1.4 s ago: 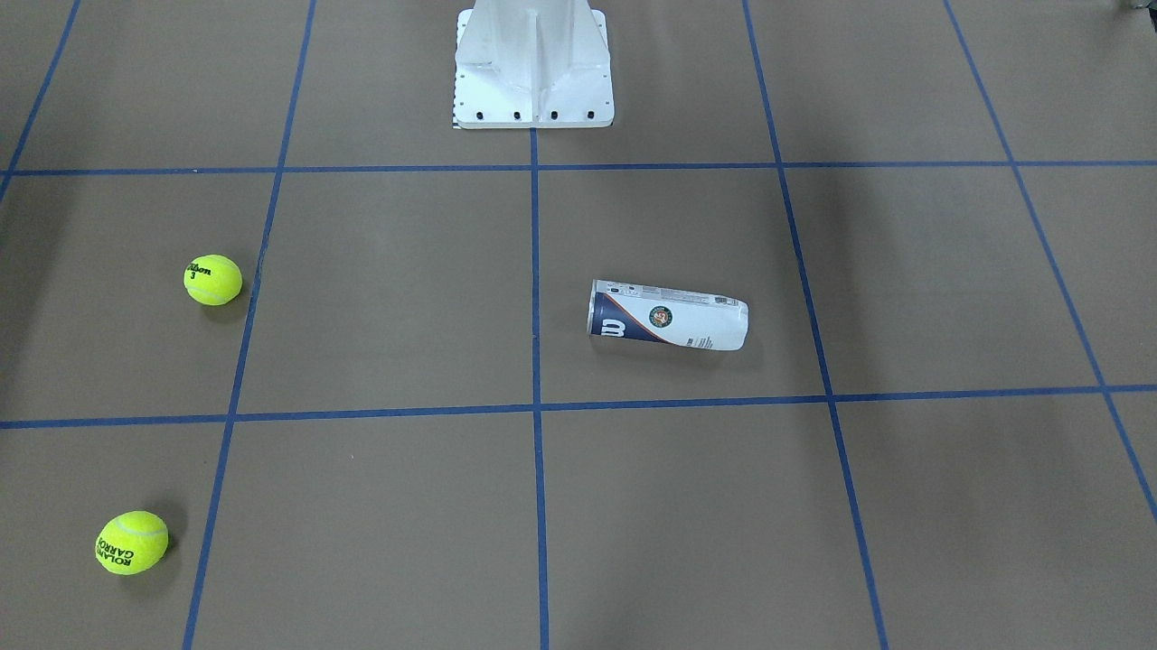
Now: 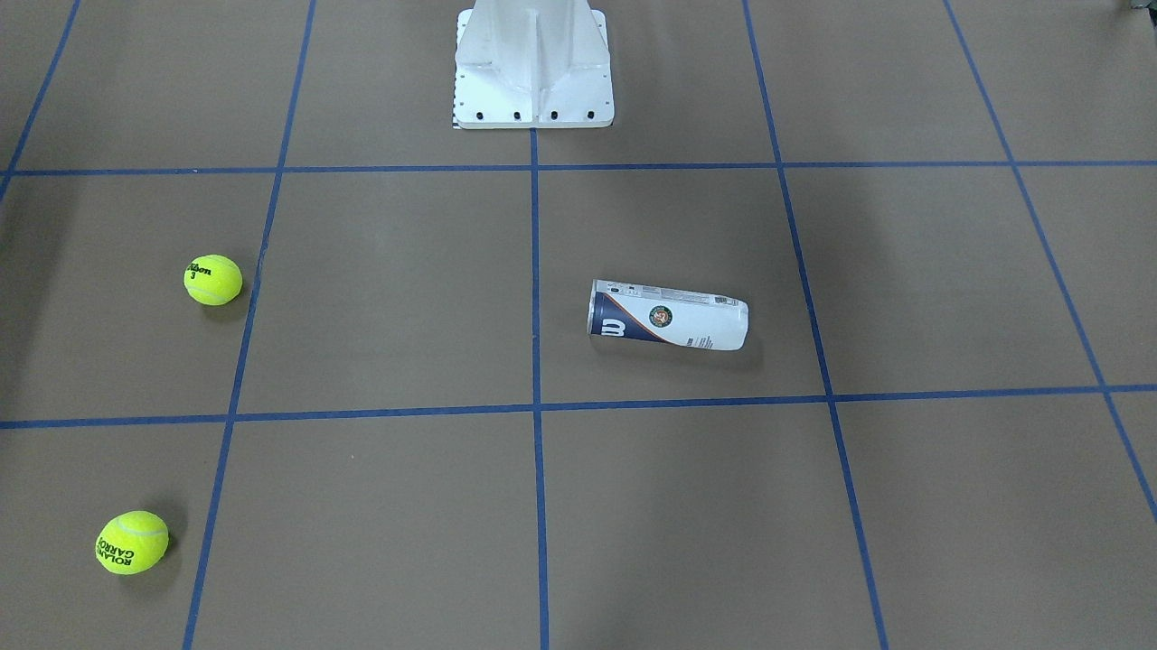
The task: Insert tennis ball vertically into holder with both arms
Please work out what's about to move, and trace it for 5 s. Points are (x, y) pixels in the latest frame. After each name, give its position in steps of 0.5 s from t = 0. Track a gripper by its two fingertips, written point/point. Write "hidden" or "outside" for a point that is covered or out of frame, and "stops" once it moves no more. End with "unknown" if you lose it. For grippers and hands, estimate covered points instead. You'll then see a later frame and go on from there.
robot's left gripper: outside (1052, 326)/(966, 287) (761, 305)/(707, 245) (635, 298)/(613, 238) (600, 294)/(586, 239) (588, 308)/(582, 255) (582, 313)/(581, 263) (581, 310)/(581, 262) (587, 313)/(588, 266) (590, 321)/(590, 273) (586, 332)/(587, 285)

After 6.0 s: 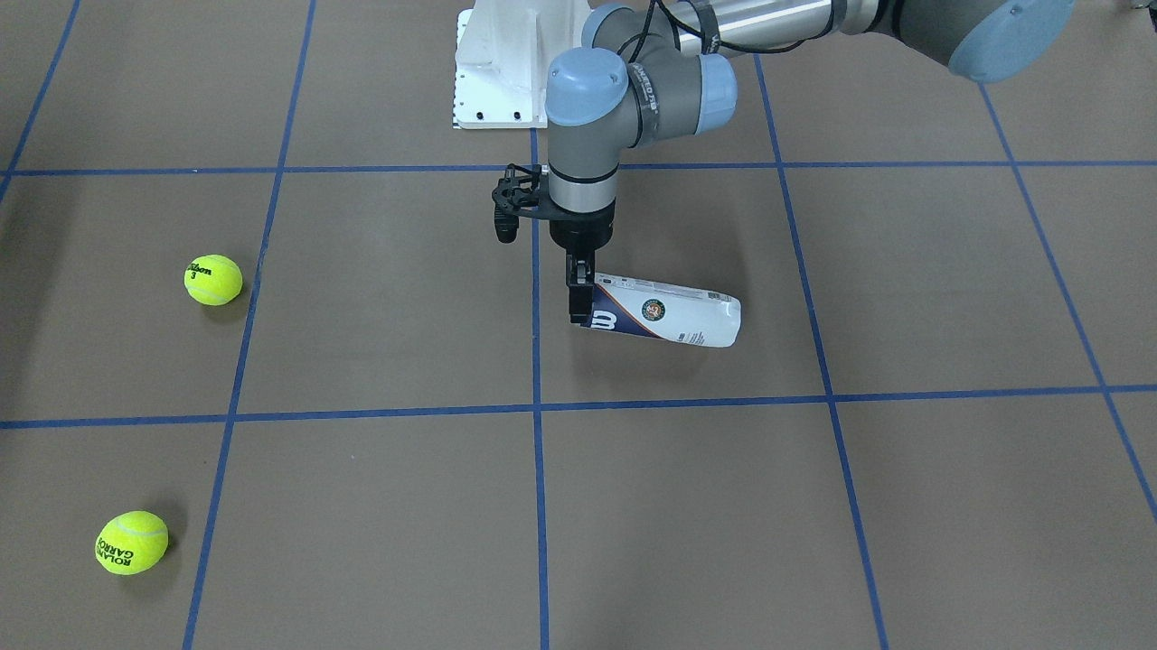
clear tennis ball can: (662, 311) (612, 290) (569, 277) (538, 273) (545, 287) (552, 301) (564, 320) (579, 341) (575, 337) stops
robot's left gripper: (580, 326)/(579, 287) (537, 290)/(526, 252) (488, 263)/(462, 222) (516, 268)/(472, 224) (548, 272)/(491, 226) (579, 300)/(521, 253) (606, 334)/(550, 289) (613, 342)/(558, 299) (602, 335)/(550, 292) (600, 333)/(548, 291) (609, 333)/(545, 282)

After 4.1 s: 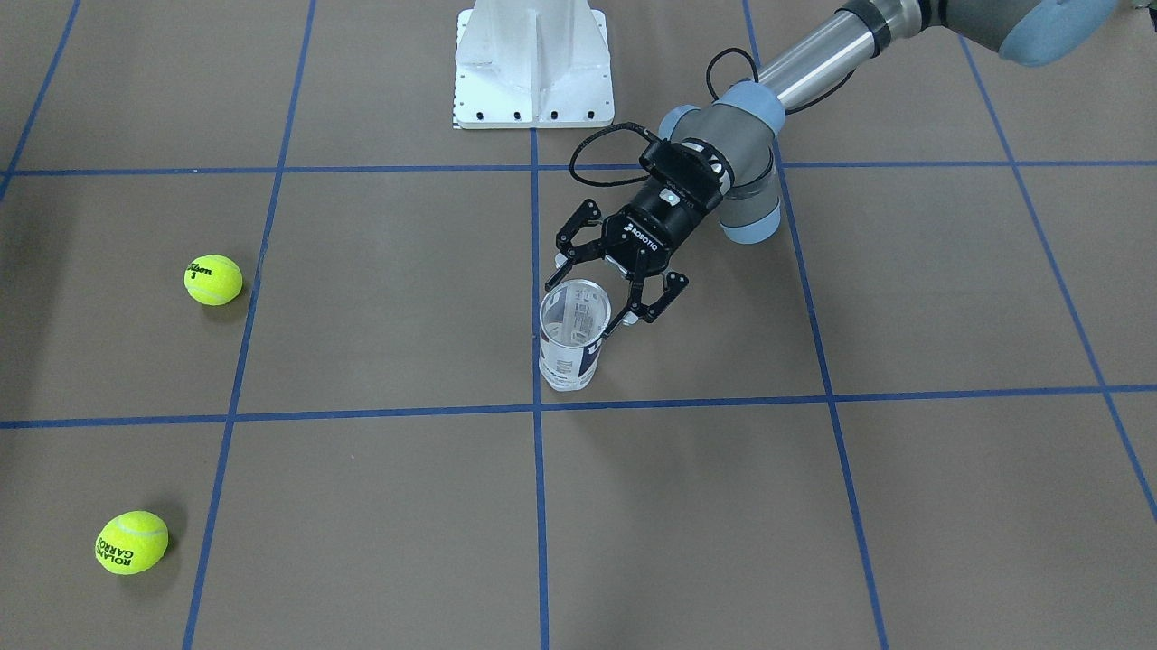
robot's left gripper: (601, 334)/(549, 291) (601, 333)/(548, 290) (608, 333)/(544, 281) (595, 306)/(529, 249) (660, 273)/(590, 218) (753, 269)/(689, 221) (759, 284)/(697, 239) (755, 296)/(694, 253) (755, 301)/(695, 259) (756, 312)/(696, 270) (756, 314)/(696, 272)
robot's right gripper: outside outside outside outside outside outside outside (127, 321)/(53, 332) (206, 295)/(140, 308) (224, 279)/(160, 292) (231, 279)/(168, 291)

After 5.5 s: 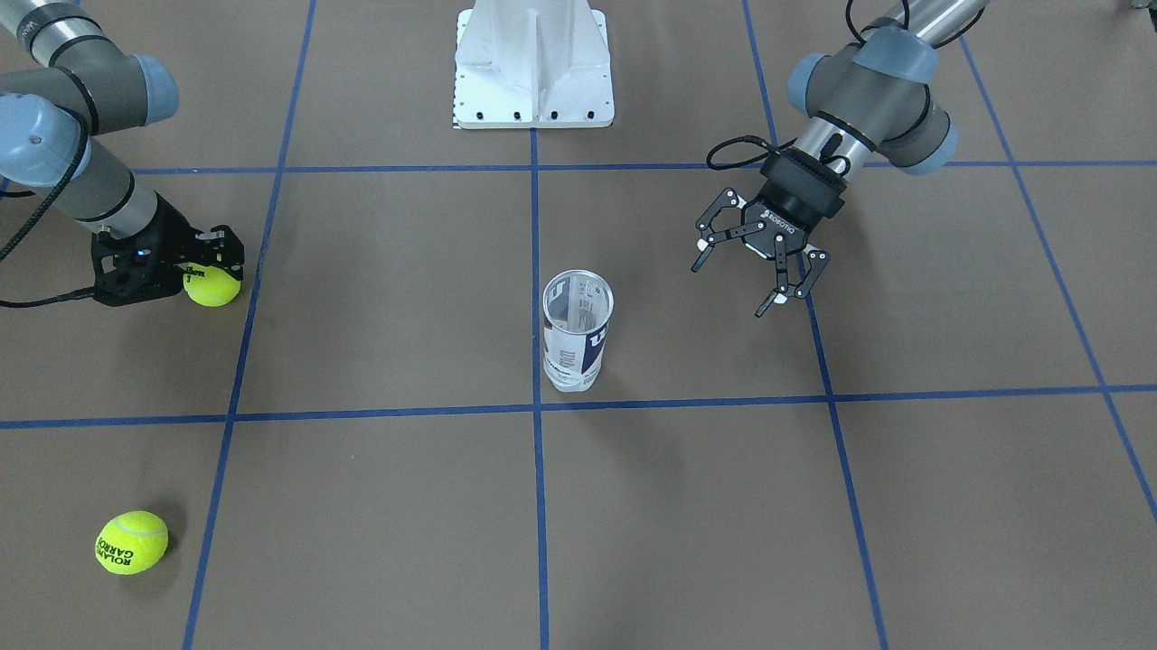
yellow Wilson tennis ball: (211, 282) (204, 289) (197, 296) (206, 299) (222, 301) (237, 303) stops
robot's left gripper: (756, 316)/(696, 275) (720, 321)/(664, 279) (665, 312)/(611, 273) (623, 321)/(570, 281) (603, 329)/(550, 289) (602, 332)/(549, 292) (611, 339)/(555, 301) (607, 342)/(550, 304) (603, 356)/(545, 320) (610, 364)/(551, 329) (603, 370)/(544, 334)
robot's right gripper: (232, 282)/(187, 291) (221, 281)/(174, 292) (221, 294)/(171, 307) (227, 298)/(177, 314) (253, 298)/(200, 315) (266, 297)/(212, 314) stops

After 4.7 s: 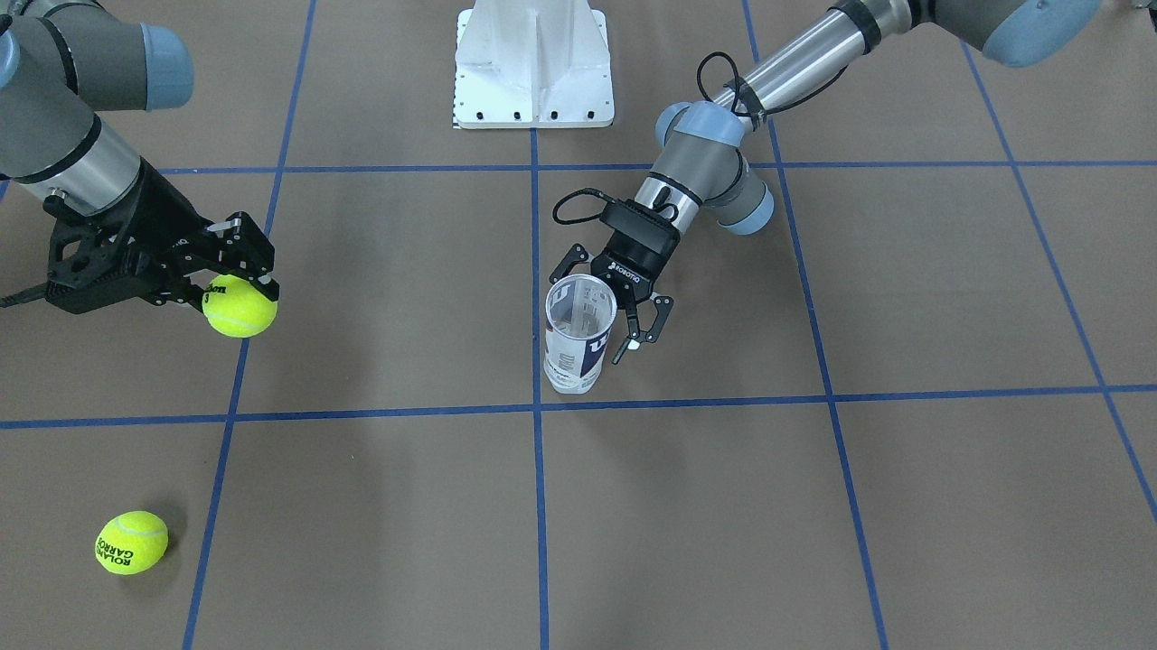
yellow Wilson tennis ball: (240, 305) (240, 305) (273, 292) (312, 276) (376, 255) (499, 221) (567, 228) (578, 262) (569, 291) (570, 304) (573, 304)
robot's left gripper: (611, 366)/(551, 330) (597, 374)/(538, 338) (595, 377)/(536, 342) (594, 379)/(539, 346) (591, 379)/(540, 349) stops
robot's right gripper: (268, 299)/(214, 316) (268, 300)/(214, 317) (272, 298)/(218, 316) (298, 287)/(243, 307) (405, 237)/(347, 259) (539, 197)/(480, 219) (608, 218)/(548, 236) (607, 252)/(546, 268) (597, 284)/(537, 298) stops

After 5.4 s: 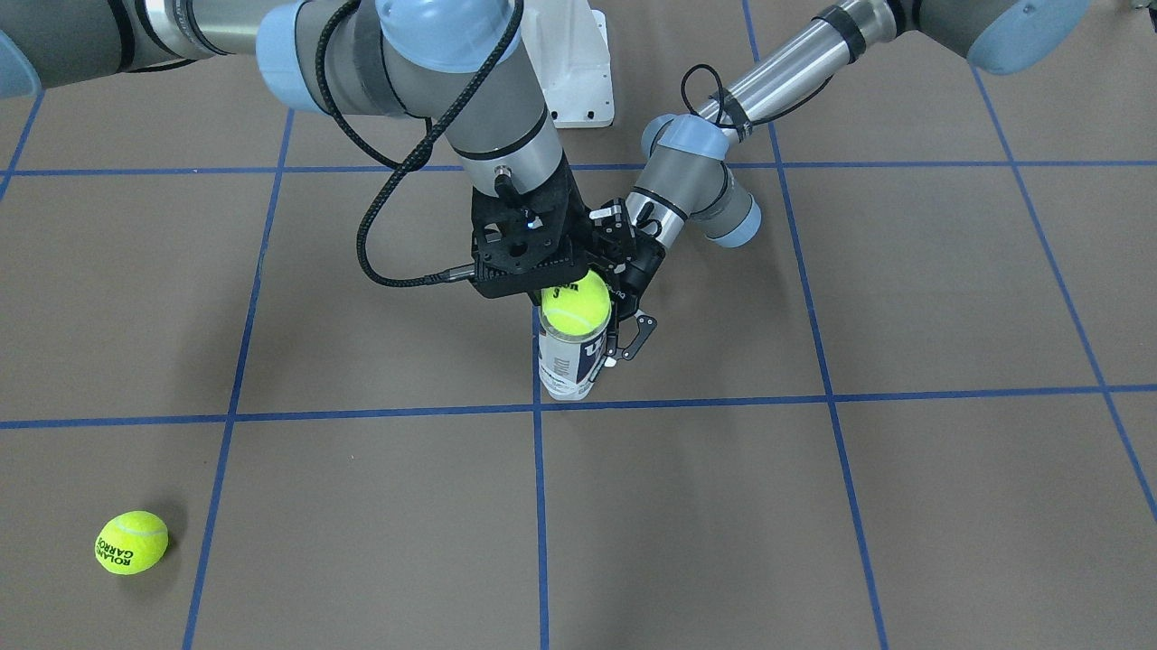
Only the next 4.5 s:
yellow Wilson tennis ball: (575, 305) (575, 310) (575, 312) (575, 314) (572, 333) (569, 350) stops
robot's right gripper: (614, 278)/(532, 297) (614, 276)/(530, 294) (588, 292)/(552, 300) (573, 295)/(573, 295) (571, 303)/(571, 303) (569, 302)/(569, 302) (417, 356)/(417, 356) (127, 474)/(105, 479) (91, 527)/outside (122, 533)/(28, 566)

